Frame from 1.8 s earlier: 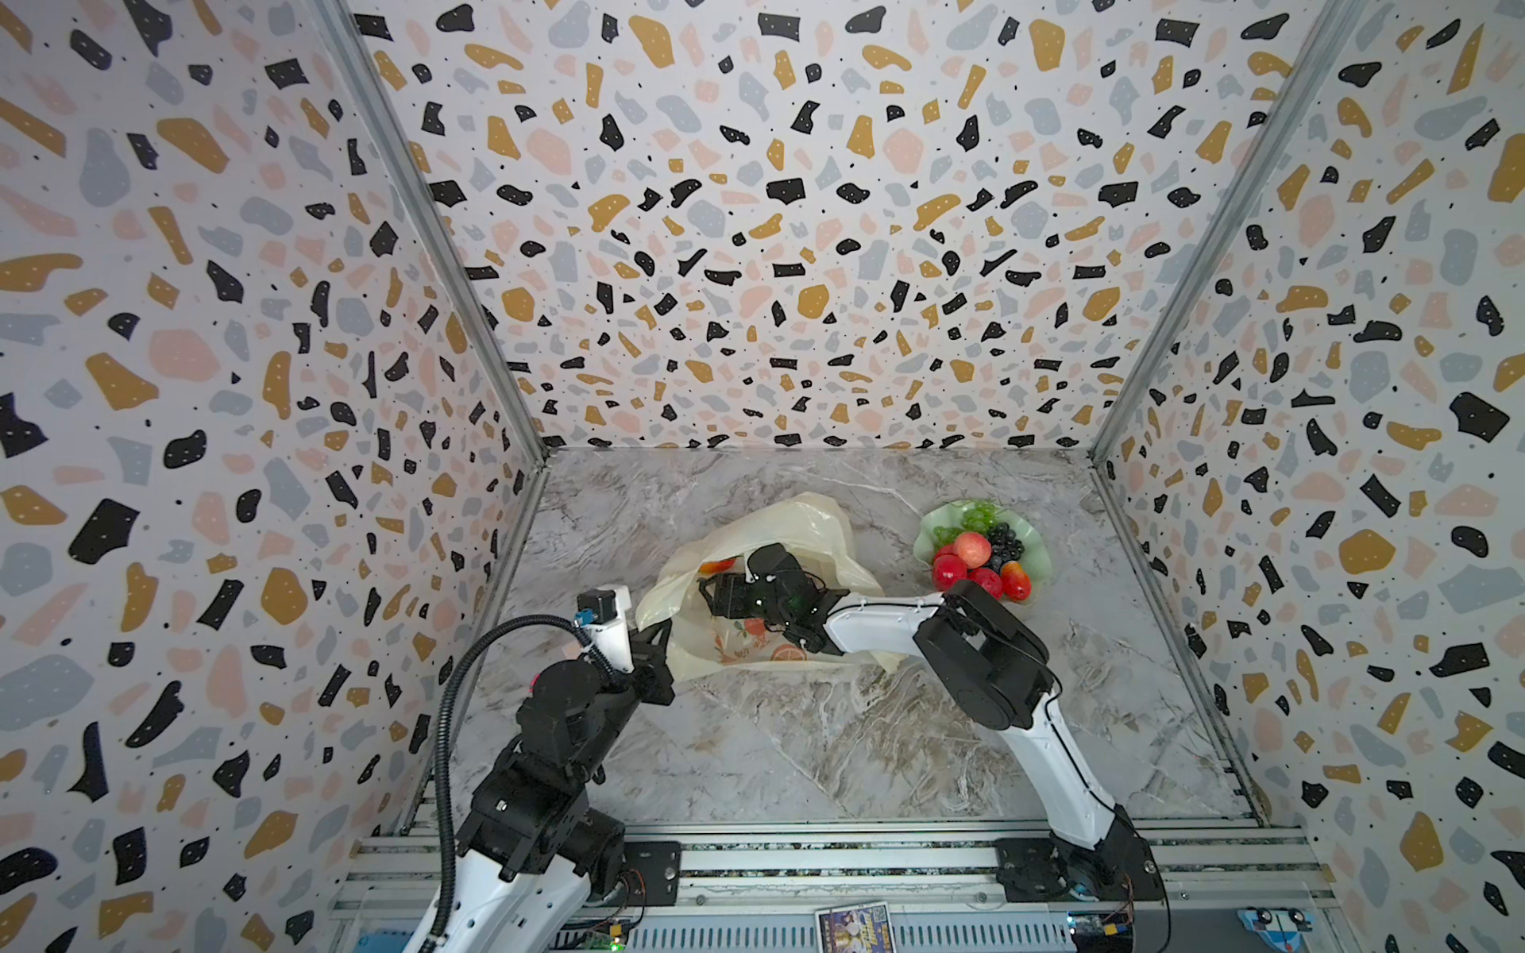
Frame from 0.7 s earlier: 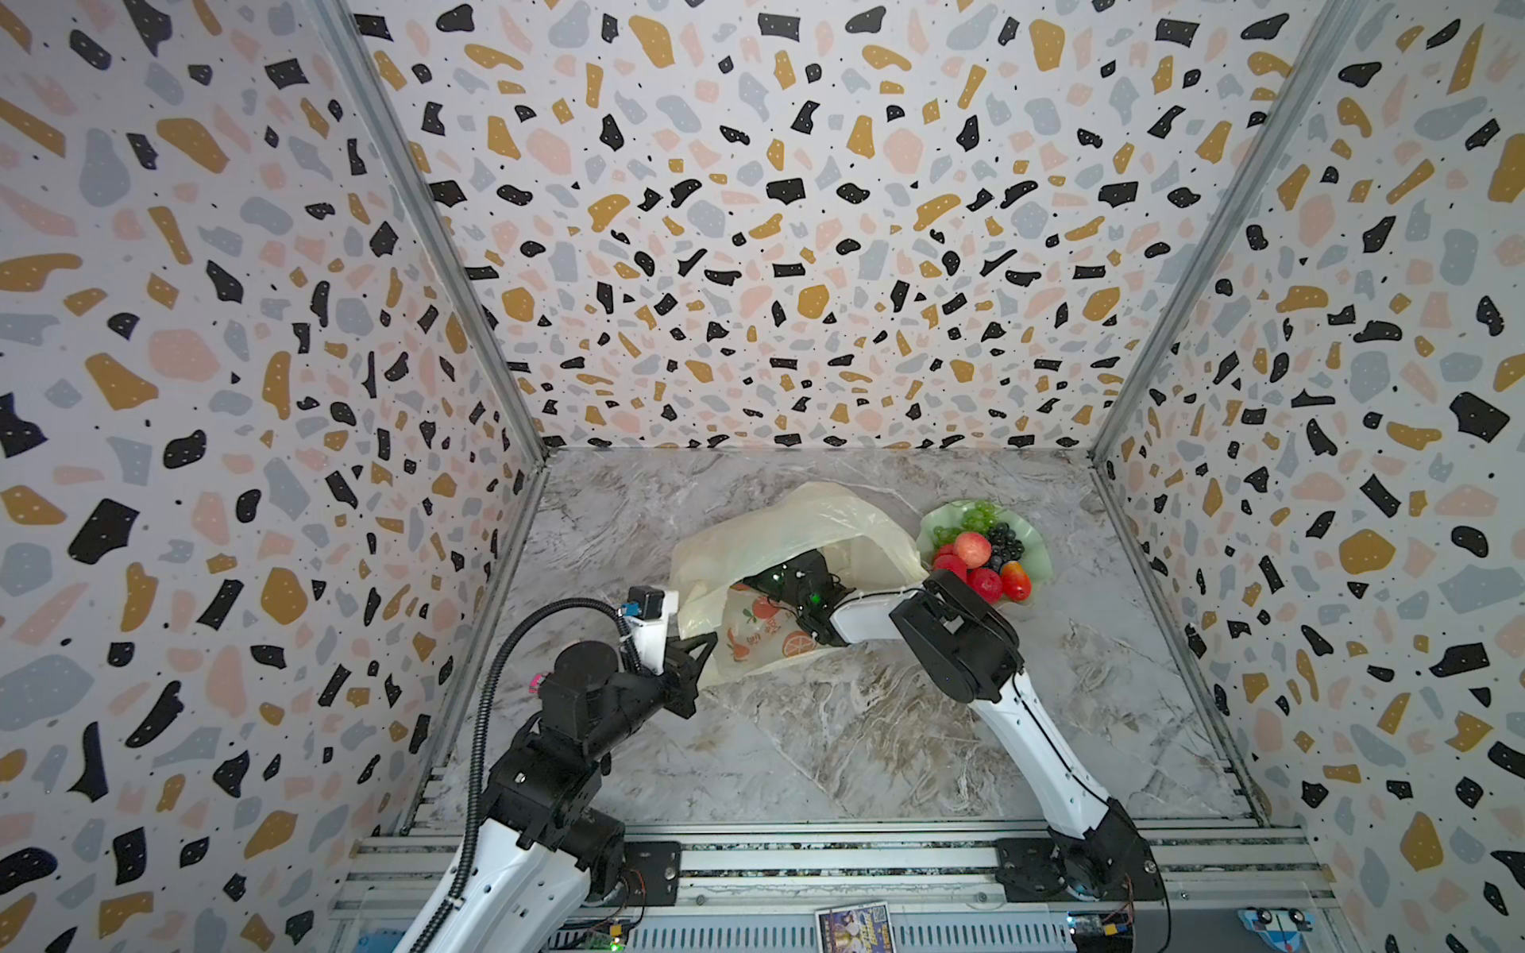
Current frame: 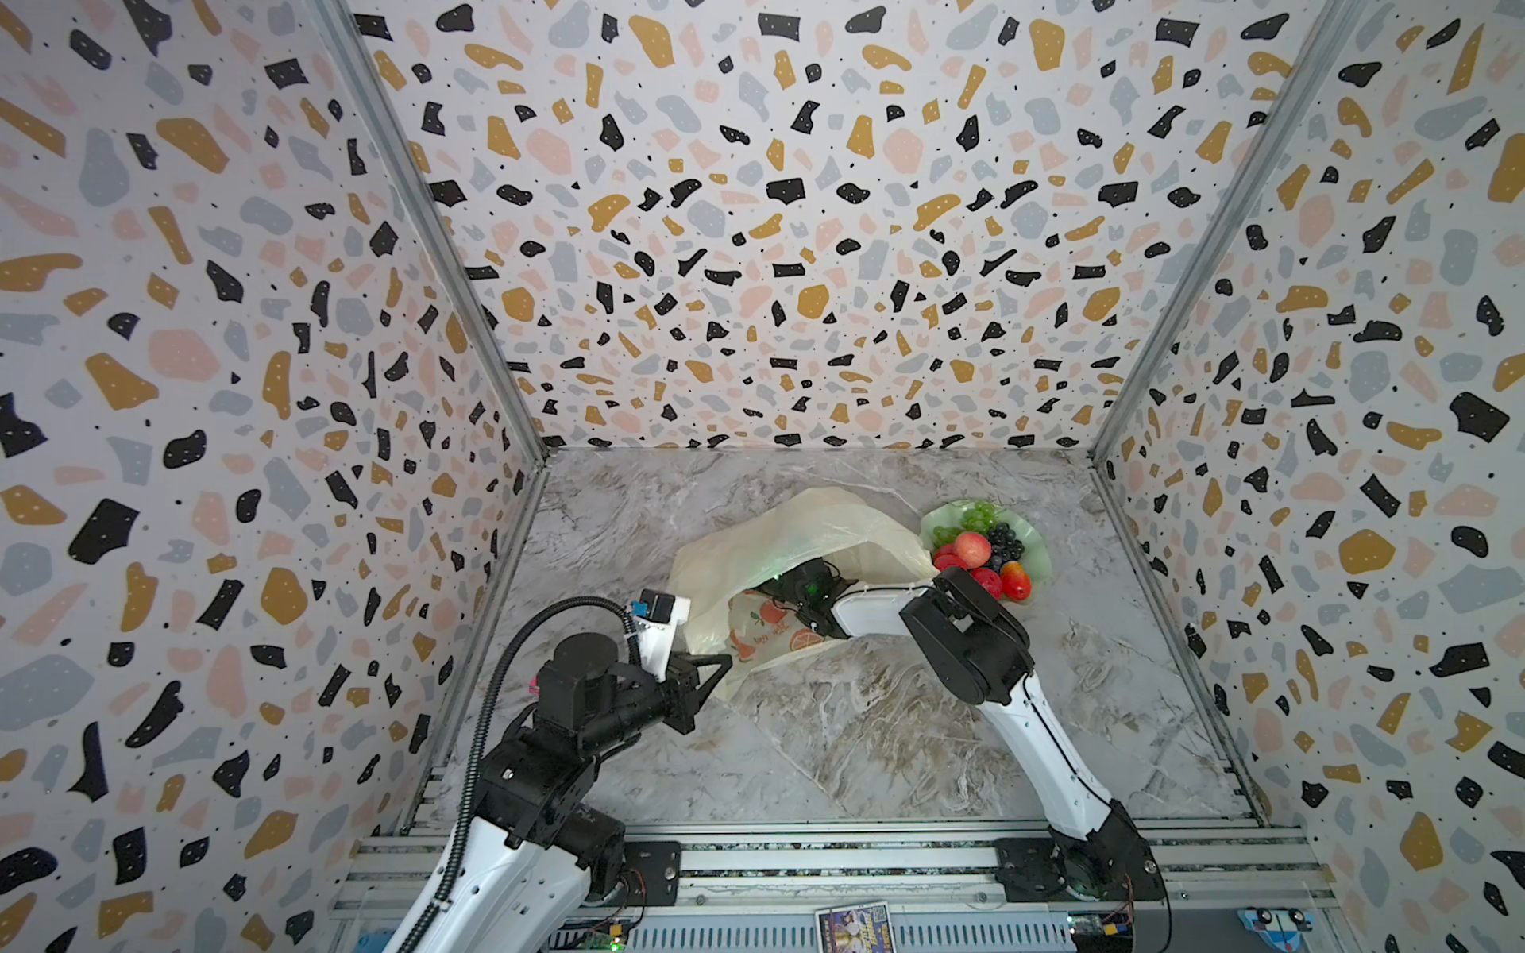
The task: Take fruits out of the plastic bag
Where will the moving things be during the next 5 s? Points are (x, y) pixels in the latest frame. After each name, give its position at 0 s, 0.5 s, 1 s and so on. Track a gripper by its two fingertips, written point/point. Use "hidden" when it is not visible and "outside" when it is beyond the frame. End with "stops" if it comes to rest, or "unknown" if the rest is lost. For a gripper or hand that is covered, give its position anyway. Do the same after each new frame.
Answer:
pale yellow plastic bag: (789, 579) (782, 591) (782, 589) (782, 587) (778, 589) (773, 593) (767, 598) (753, 634) (739, 660) (716, 681) (695, 701)
robot's left gripper: (729, 662)/(729, 662) (731, 681)/(731, 681) (733, 687)/(733, 687) (730, 685)/(731, 685) (747, 675)/(747, 675) (753, 706)/(753, 706) (761, 655)/(761, 655) (777, 603)/(777, 603) (771, 650)/(771, 650) (777, 644)/(777, 644) (787, 643)/(787, 643)
robot's right gripper: (719, 553)/(741, 562) (706, 563)/(730, 570) (693, 552)/(716, 559) (711, 556)/(720, 559) (743, 550)/(758, 544) (716, 623)/(738, 596) (684, 632)/(714, 609) (698, 610)/(725, 592) (668, 686)/(684, 646) (656, 705)/(667, 659) (612, 739)/(623, 692)

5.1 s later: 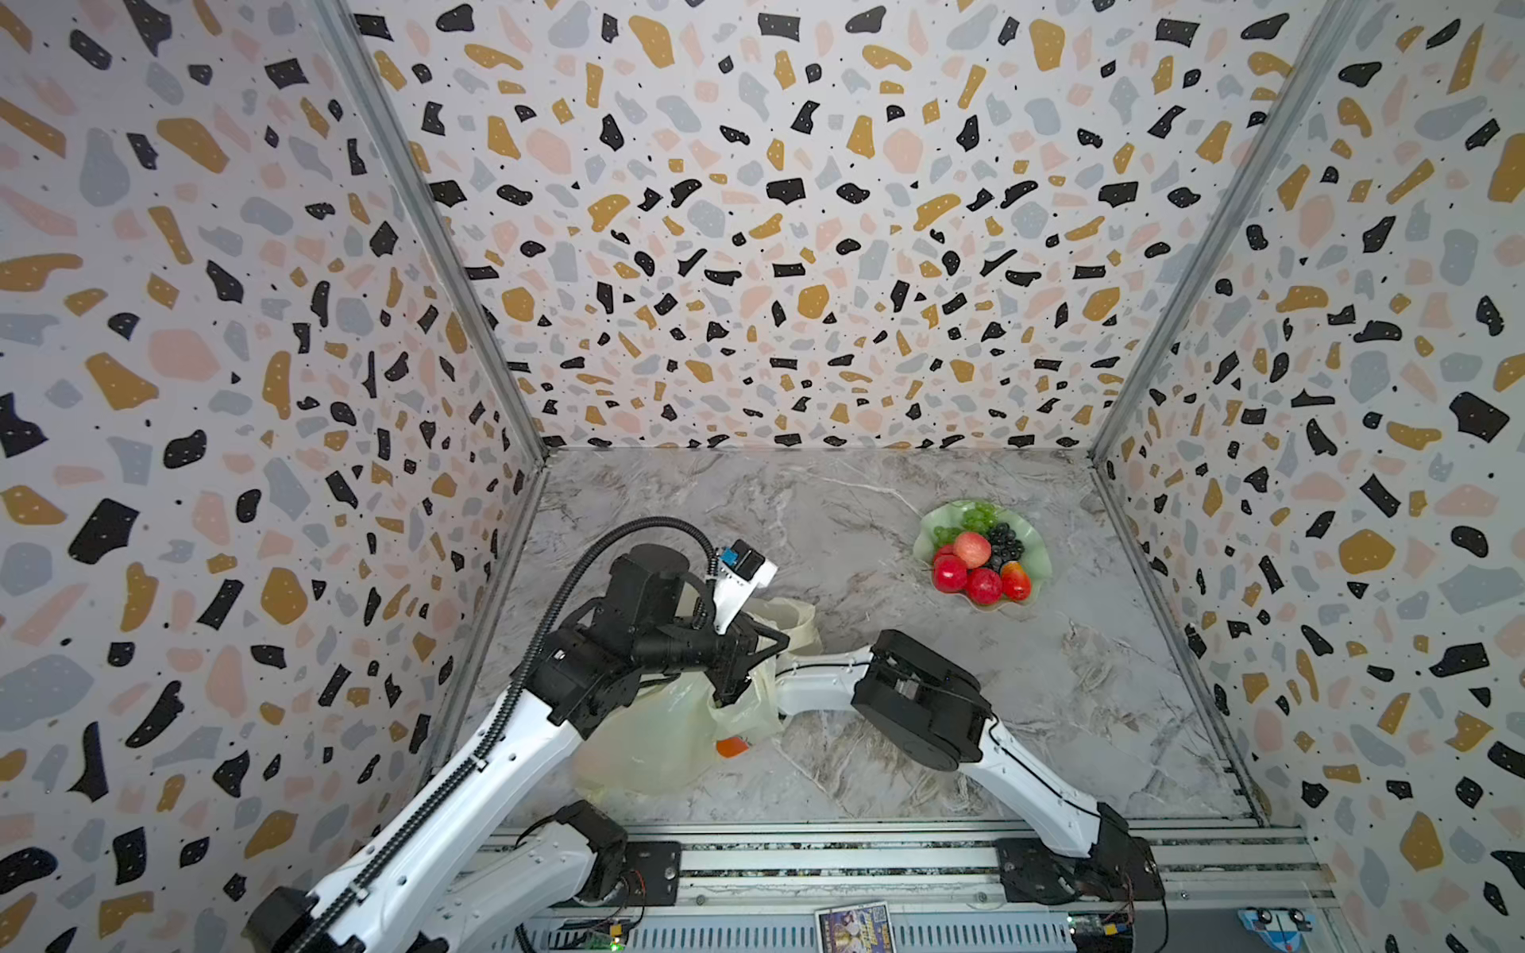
pale yellow plastic bag: (691, 705) (732, 662) (827, 622) (805, 644) (785, 653) (788, 644) (806, 642) (808, 644) (808, 646) (804, 634) (790, 624)
robot's left gripper: (786, 643)/(786, 643) (756, 627)/(756, 627) (712, 637)/(712, 637) (669, 694)/(669, 694) (684, 695)/(684, 695) (654, 670)/(681, 672) (657, 606)/(697, 588) (664, 620)/(683, 590) (674, 638)/(689, 609) (698, 595)/(698, 595) (712, 567)/(712, 567)
robot's right gripper: (611, 727)/(621, 692) (734, 615)/(735, 614) (826, 585)/(827, 585) (760, 692)/(773, 672) (715, 669)/(742, 649) (720, 652)/(749, 636) (734, 647)/(762, 629) (732, 648)/(759, 629) (732, 649)/(759, 630) (735, 648)/(761, 629) (769, 636)/(800, 621)

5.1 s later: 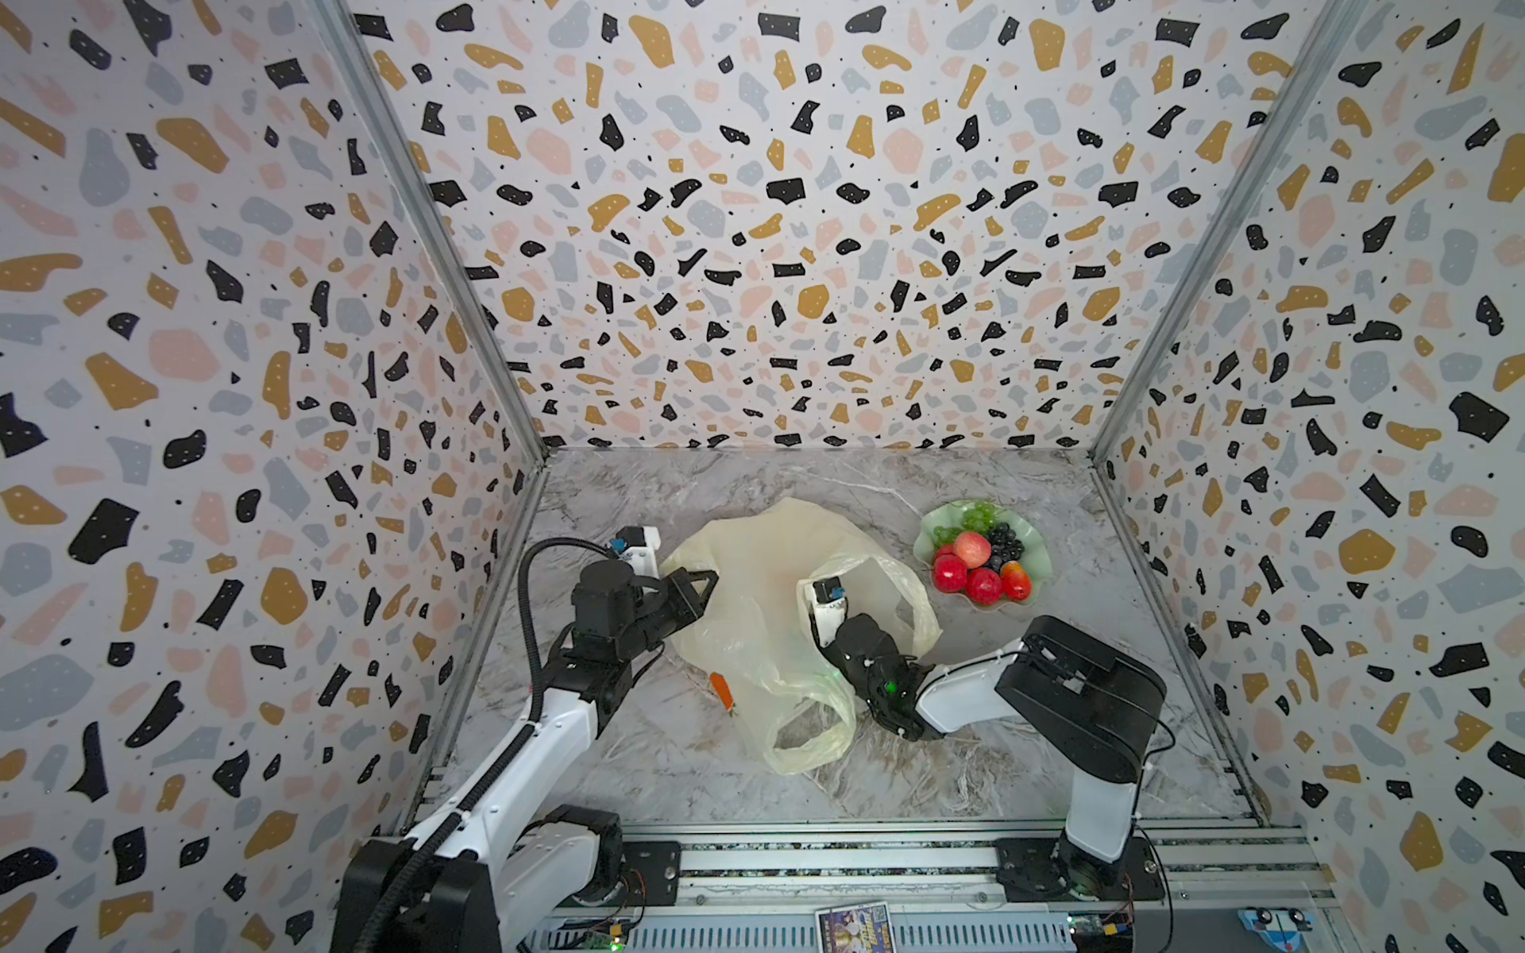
pale yellow plastic bag: (786, 622) (782, 620) (777, 618) (774, 617) (778, 617) (785, 621) (789, 621) (792, 620) (794, 621) (814, 634) (825, 660)
robot's left gripper: (713, 577)/(713, 577) (684, 596)/(684, 596) (674, 593)/(687, 577) (643, 513)/(664, 498) (692, 505)/(730, 492) (741, 537)/(769, 529) (753, 555)/(779, 547) (759, 555)/(782, 549) (741, 550)/(764, 541) (739, 547)/(761, 537) (748, 524)/(771, 515)
robot's right gripper: (773, 633)/(805, 619) (789, 612)/(823, 602) (785, 590)/(819, 586) (787, 574)/(819, 572) (782, 570)/(816, 568) (780, 566)/(815, 564) (781, 560)/(816, 561) (786, 548)/(806, 549) (809, 565)/(824, 564) (823, 620)/(836, 617) (829, 629)/(860, 619)

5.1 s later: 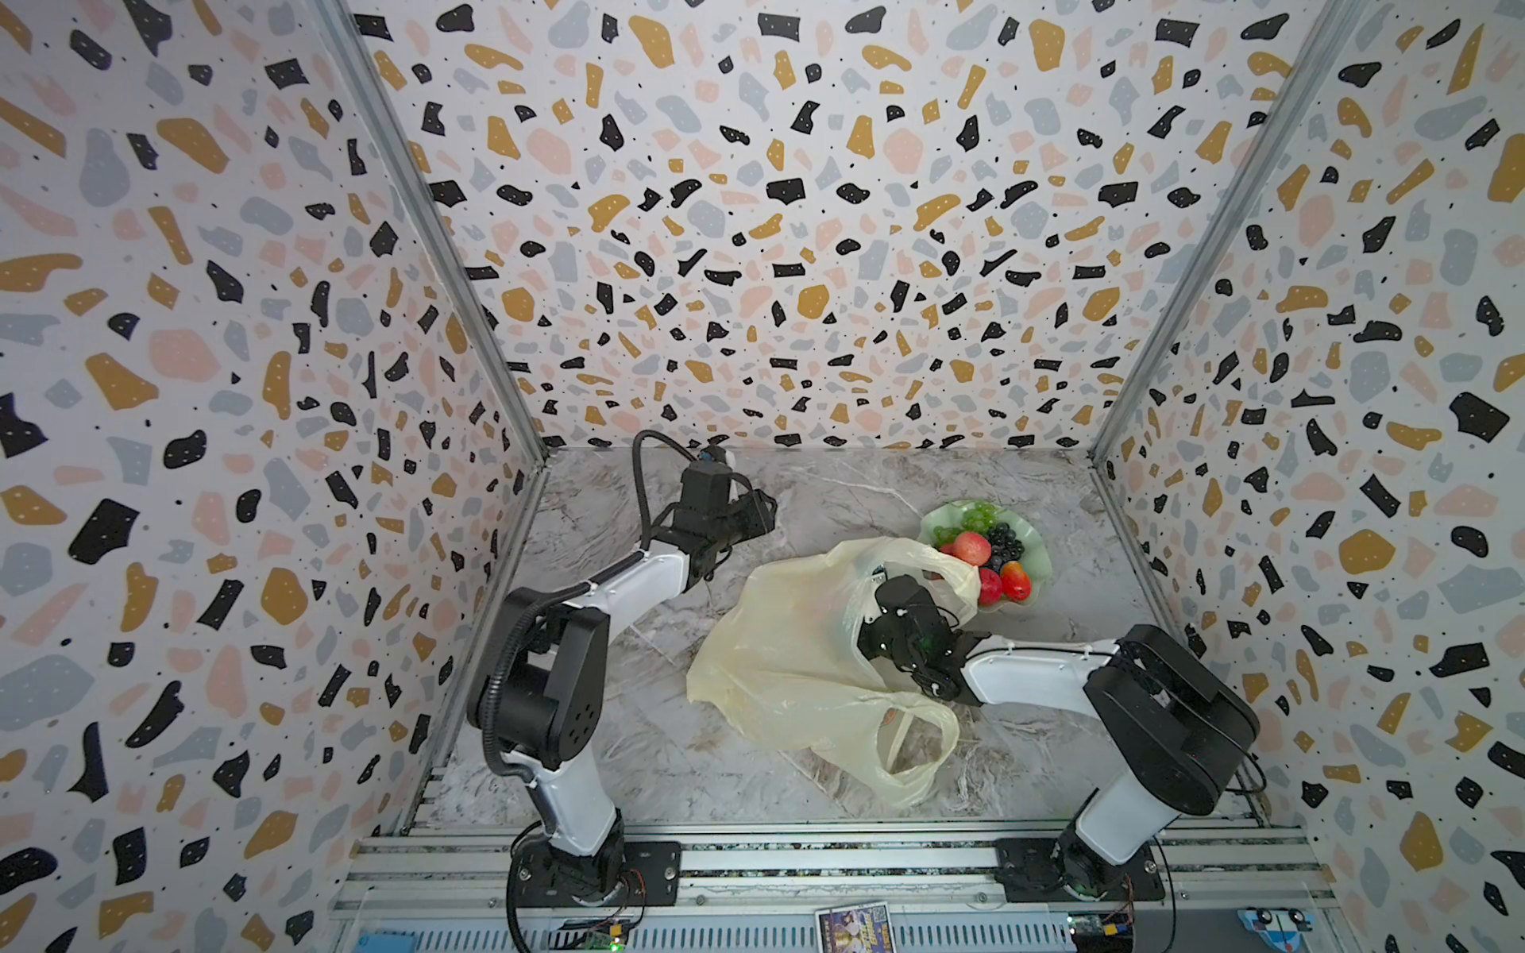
pale yellow plastic bag: (827, 665) (822, 674) (805, 674) (810, 672) (796, 677) (800, 661) stops
red-yellow mango: hidden hidden hidden hidden (820, 629) (861, 622) (920, 587) (998, 530) (1037, 562) stops
robot's left gripper: (754, 512)/(777, 504) (779, 590)/(797, 585) (790, 585)/(805, 581) (790, 586)/(804, 581) (785, 584)/(799, 579) (763, 575)/(777, 568) (761, 537)/(779, 529) (756, 492)/(777, 484) (764, 501)/(786, 496) (727, 500)/(757, 494) (574, 583)/(615, 561)
robot's right gripper: (824, 623)/(858, 611) (817, 621)/(862, 604) (779, 622)/(826, 594) (795, 637)/(834, 614) (807, 637)/(827, 626) (834, 641)/(854, 627) (882, 589)/(903, 574) (991, 517)/(1016, 519) (1013, 551)/(1036, 559) (1006, 532)/(1047, 547) (1055, 527)/(1108, 546)

